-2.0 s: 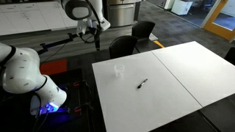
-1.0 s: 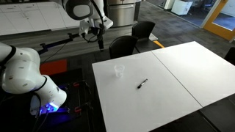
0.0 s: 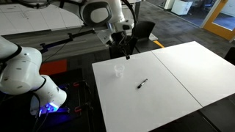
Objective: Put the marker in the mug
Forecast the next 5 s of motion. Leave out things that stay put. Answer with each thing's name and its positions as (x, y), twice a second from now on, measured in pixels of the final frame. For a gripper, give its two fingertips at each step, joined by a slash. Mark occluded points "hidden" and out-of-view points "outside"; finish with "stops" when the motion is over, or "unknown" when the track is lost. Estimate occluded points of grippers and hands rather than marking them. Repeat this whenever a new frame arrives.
gripper: (129, 58)/(122, 52) (131, 63)/(124, 57) (132, 63)/(124, 57) (139, 65)/(130, 60) (147, 68)/(137, 64) (148, 75)/(139, 69) (147, 79)/(139, 74) (148, 80)/(140, 75) (149, 82)/(141, 76) (149, 84)/(141, 78) (149, 85)/(141, 80)

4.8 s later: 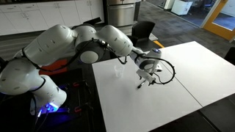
black and grey marker: (142, 84) (143, 84) (143, 84) (146, 82) (148, 77) (146, 71) (142, 66) (137, 63) (133, 60) (129, 59) (126, 57)
gripper: (149, 85)/(141, 80) (147, 85)/(141, 81) (145, 84)/(144, 83) (147, 84)/(145, 82) (151, 78)/(150, 77) (149, 72)/(147, 71) (144, 65)/(142, 65) (139, 61)/(137, 61) (134, 59)/(132, 58) (132, 58)/(131, 58) (127, 56)/(126, 57)

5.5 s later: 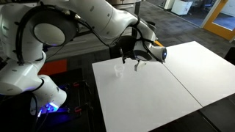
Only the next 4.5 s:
black and grey marker: (122, 56) (121, 58) (120, 60) (119, 62) (120, 63) (120, 65) (120, 67) (120, 70) stops
gripper: (123, 55)/(121, 56) (122, 57)/(120, 57) (120, 59)/(119, 60) (120, 61)/(118, 62) (120, 62)/(119, 63) (121, 63)/(119, 64) (123, 62)/(118, 65) (124, 57)/(118, 61) (126, 49)/(118, 52) (131, 48)/(120, 47)

